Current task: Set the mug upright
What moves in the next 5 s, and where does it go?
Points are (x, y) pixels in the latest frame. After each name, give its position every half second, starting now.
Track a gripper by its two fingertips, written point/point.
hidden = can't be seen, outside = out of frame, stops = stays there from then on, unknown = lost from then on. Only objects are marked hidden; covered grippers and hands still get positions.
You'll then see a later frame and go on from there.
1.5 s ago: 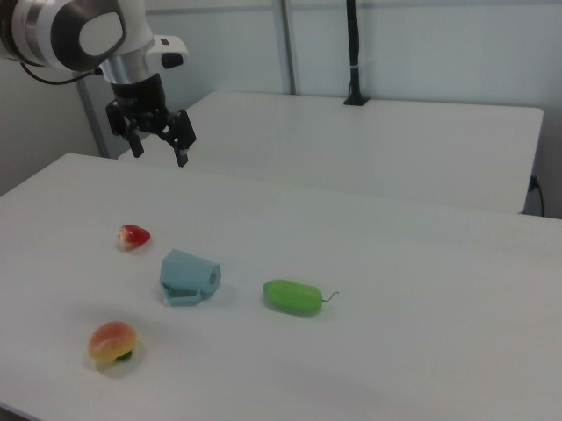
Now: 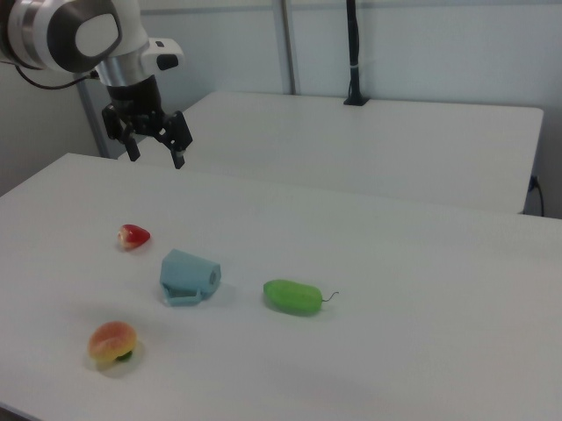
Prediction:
light blue mug: (190, 276) (190, 276) (190, 276) (190, 276) (190, 276) (188, 275) (187, 274) (186, 272) (193, 256) (200, 240) (205, 229)
gripper: (180, 166)/(139, 159) (160, 161)/(119, 159) (158, 172)/(127, 179) (174, 210)/(151, 220) (181, 242)/(160, 253) (198, 254)/(177, 269) (201, 265)/(192, 273) (200, 262)/(198, 264) (191, 236)/(188, 236) (211, 220)/(209, 219) (225, 234)/(222, 233)

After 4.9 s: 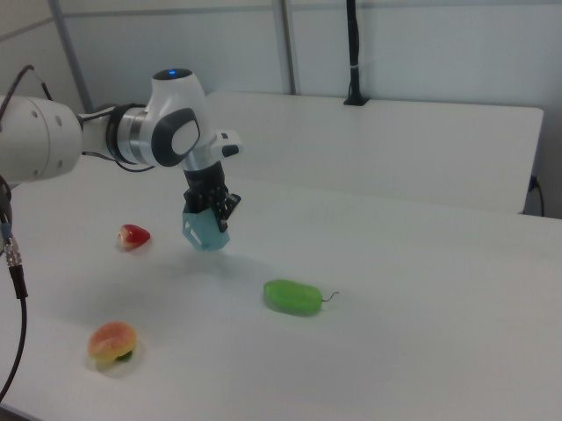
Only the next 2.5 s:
gripper: (224, 230)/(221, 229) (226, 238)/(223, 238) (237, 238)/(212, 234) (226, 195)/(191, 189) (145, 160)/(114, 148) (105, 144)/(66, 135)

